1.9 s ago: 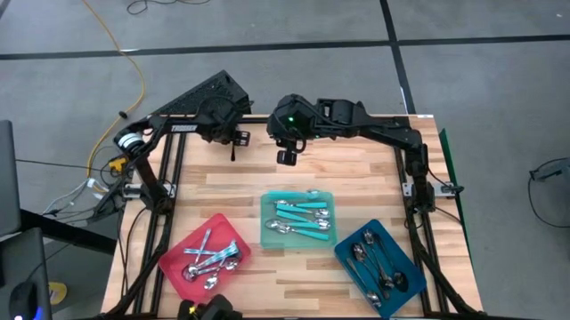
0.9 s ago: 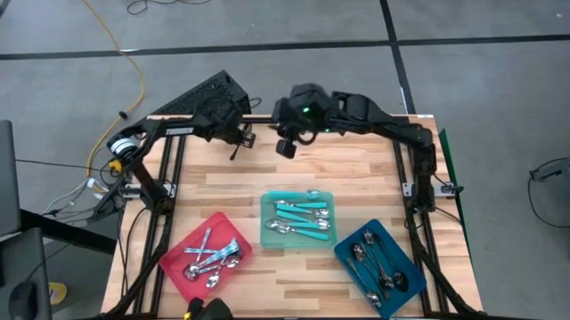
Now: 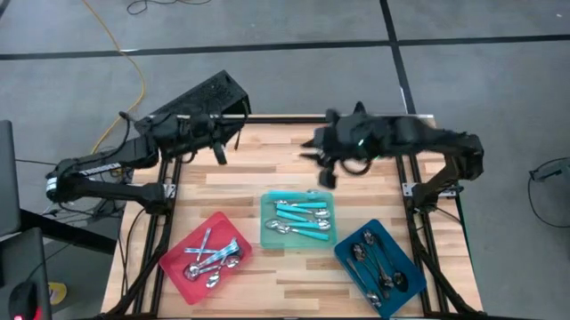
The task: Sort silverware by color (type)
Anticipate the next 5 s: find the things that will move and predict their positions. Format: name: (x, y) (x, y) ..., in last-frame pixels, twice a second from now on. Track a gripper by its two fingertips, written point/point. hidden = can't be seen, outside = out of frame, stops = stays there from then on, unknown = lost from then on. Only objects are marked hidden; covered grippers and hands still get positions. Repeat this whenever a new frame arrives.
black metal spoon: (240, 127) (249, 140) (265, 155) (271, 151) (270, 151) (271, 152) (299, 157) (334, 185) (356, 224) (375, 257) (373, 265)
robot's left gripper: (243, 122)/(243, 122) (253, 135)/(253, 135) (266, 151)/(266, 151) (272, 148)/(272, 148) (272, 147)/(272, 147) (273, 149)/(273, 149) (265, 153)/(269, 159) (255, 172)/(257, 178) (247, 194)/(249, 198) (242, 207)/(243, 213) (239, 213)/(240, 219)
robot's right gripper: (302, 154)/(303, 146) (287, 164)/(290, 158) (280, 150)/(288, 138) (276, 150)/(284, 137) (275, 145)/(283, 134) (279, 140)/(279, 139) (308, 146)/(308, 145) (343, 167)/(343, 167) (363, 206)/(364, 205) (377, 249)/(378, 248) (374, 265)/(374, 264)

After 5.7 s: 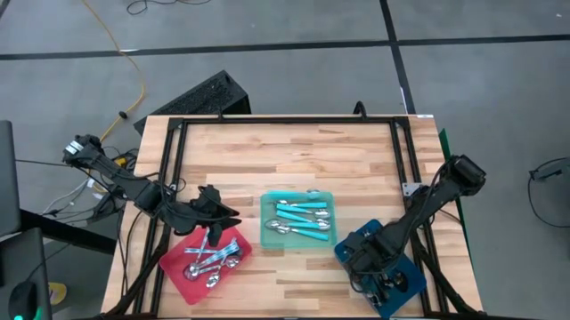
robot's left gripper: (240, 215)/(242, 220) (240, 212)/(242, 218) (240, 210)/(242, 216) (240, 209)/(242, 215) (240, 209)/(242, 214) (248, 215)/(248, 219) (240, 200)/(238, 204) (220, 176)/(217, 180) (216, 181)/(213, 184) (203, 175)/(197, 178) (171, 157)/(165, 163)
robot's right gripper: (365, 261)/(366, 260) (360, 257)/(361, 255) (358, 256)/(360, 254) (360, 259)/(362, 256) (357, 264)/(361, 257) (338, 263)/(340, 253) (353, 219)/(353, 208) (383, 182)/(385, 171) (386, 187)/(387, 176) (391, 168)/(392, 159) (396, 157)/(395, 151)

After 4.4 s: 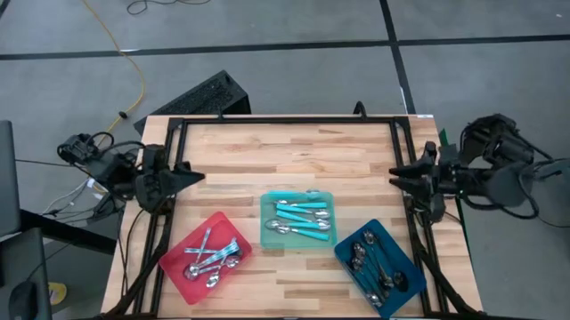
robot's left gripper: (204, 177)/(199, 180) (176, 157)/(170, 162) (168, 169)/(161, 176) (185, 187)/(178, 193) (204, 190)/(200, 195) (217, 202)/(214, 208) stops
robot's right gripper: (390, 181)/(390, 172) (397, 152)/(397, 146) (411, 161)/(407, 153) (406, 157)/(402, 152) (394, 176)/(392, 169) (374, 201)/(373, 193) (365, 196)/(366, 189) stops

